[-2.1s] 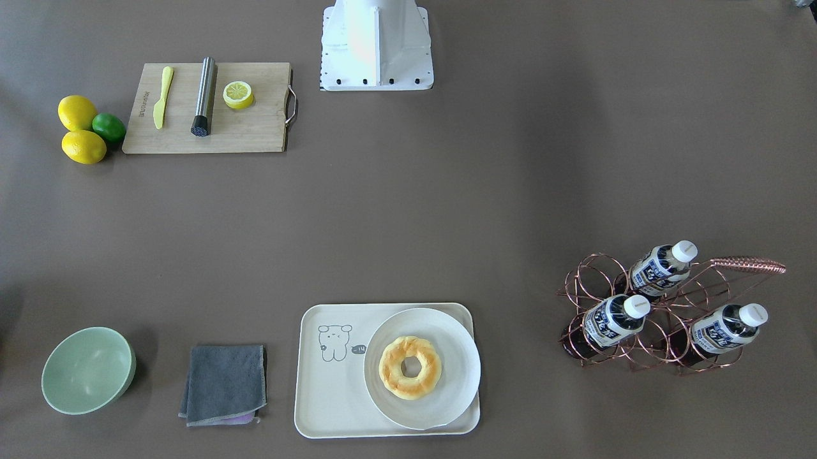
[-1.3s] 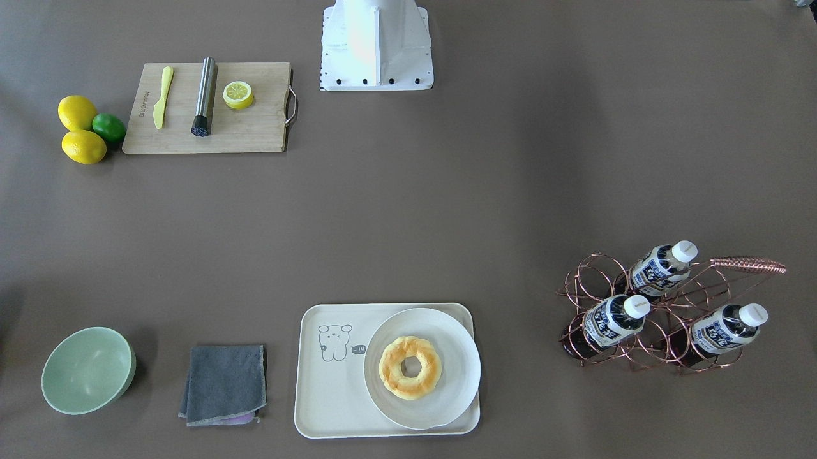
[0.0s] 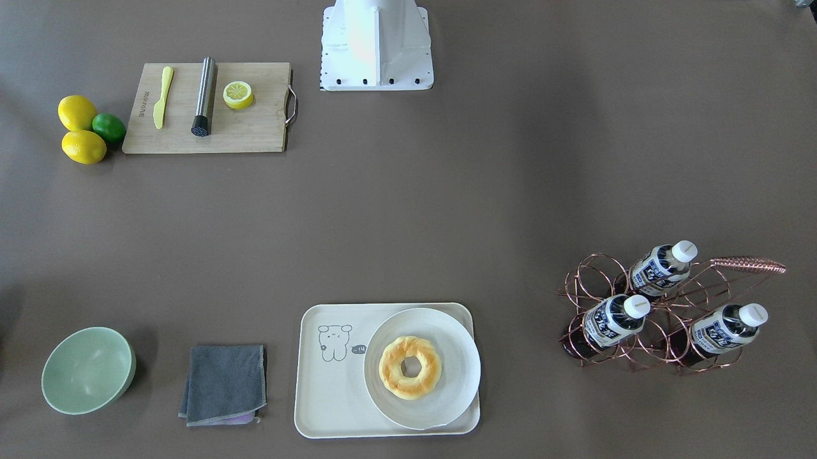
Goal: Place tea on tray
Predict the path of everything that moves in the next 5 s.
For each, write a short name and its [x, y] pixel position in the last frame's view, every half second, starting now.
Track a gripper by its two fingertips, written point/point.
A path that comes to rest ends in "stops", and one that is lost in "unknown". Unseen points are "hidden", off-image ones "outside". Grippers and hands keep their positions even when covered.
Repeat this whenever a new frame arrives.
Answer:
robot's left gripper: outside outside outside outside outside outside outside outside/[798, 116] [807, 182]/[742, 170] [749, 231]/[686, 221] [712, 250]/[653, 243]

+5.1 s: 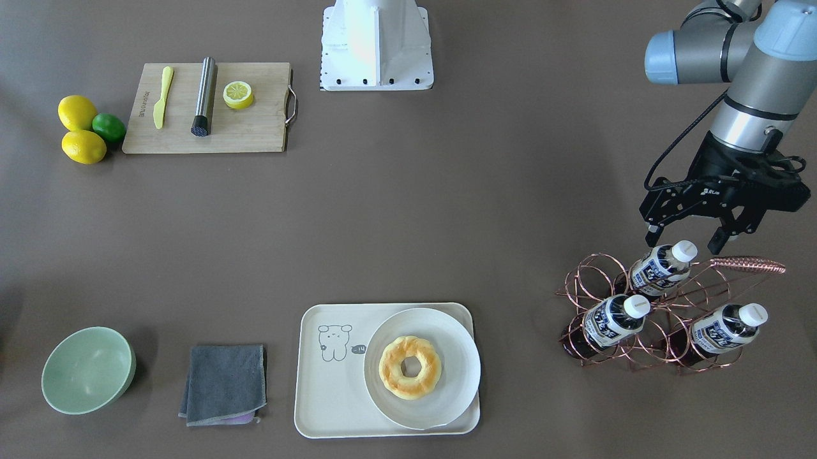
dark tea bottle with white cap: [655, 273] [655, 273] [655, 273] [655, 273] [654, 274] [674, 255] [703, 228] [643, 195] [521, 157] [461, 148] [427, 151]
robot's left gripper: [710, 252]/[651, 244] [698, 251]/[643, 246] [704, 253]/[651, 249] [704, 254]/[656, 251] [687, 256]/[668, 255] [715, 254]/[695, 252] [777, 221]/[757, 219] [728, 137]/[706, 134] [562, 115]/[541, 113] [432, 116]/[413, 115] [401, 123]/[383, 123]

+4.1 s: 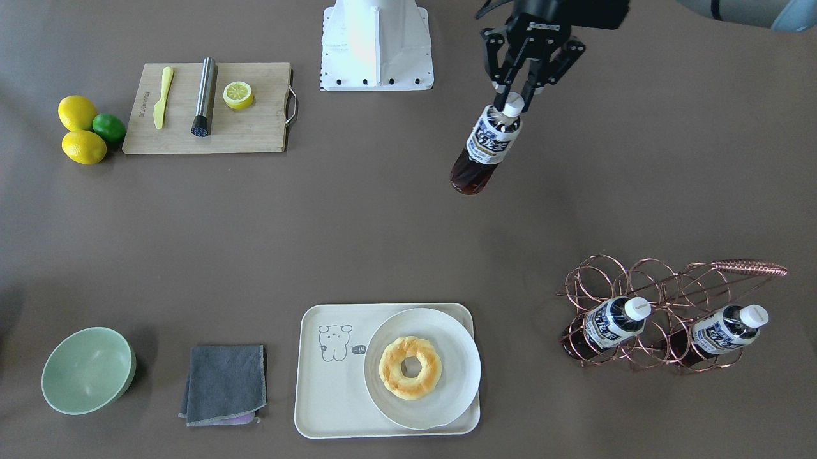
dark tea bottle with white cap: [485, 147] [451, 149] [417, 152] [385, 154] stops
robot's left gripper: [519, 110]/[499, 109] [414, 119]/[395, 119] [399, 122]/[381, 122] [399, 122]/[381, 122] [406, 117]/[372, 118] [470, 116]/[417, 114] [578, 146]/[521, 143] [679, 186]/[623, 177] [727, 192]/[672, 179] stops
robot's right gripper: outside outside outside outside outside outside [150, 114]/[98, 131] [316, 92]/[265, 103] [398, 98]/[351, 107] [403, 116]/[362, 124] [399, 125]/[361, 132]

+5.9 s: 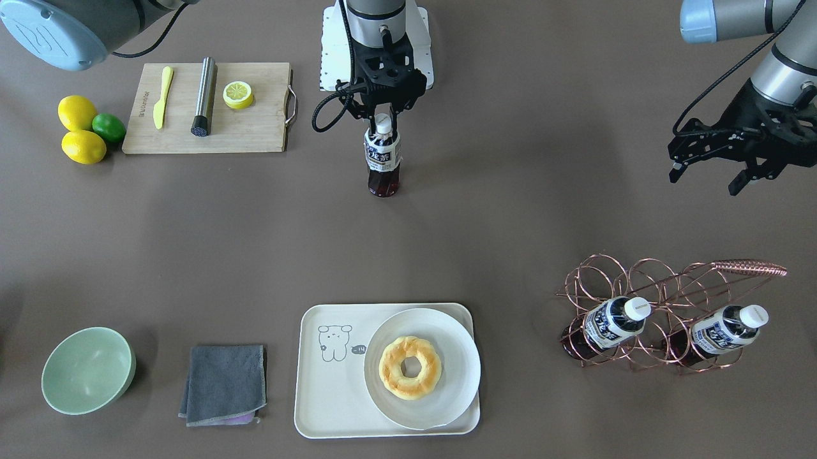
dark tea bottle with white cap: [383, 158] [376, 171] [357, 231] [338, 294] [323, 343] [323, 353] stops
robot's left gripper: [730, 192]/[675, 179] [742, 186]/[686, 173] outside/[766, 144] outside/[801, 126] outside/[810, 118] outside/[812, 117] outside/[812, 118] outside outside outside outside
robot's right gripper: [394, 128]/[375, 132] [386, 137]/[367, 140] [359, 196]/[337, 198] [336, 285]/[312, 286] [327, 324]/[304, 325] [326, 338]/[304, 339] [337, 335]/[294, 340] [283, 304]/[215, 311] [72, 216]/[0, 224] outside outside

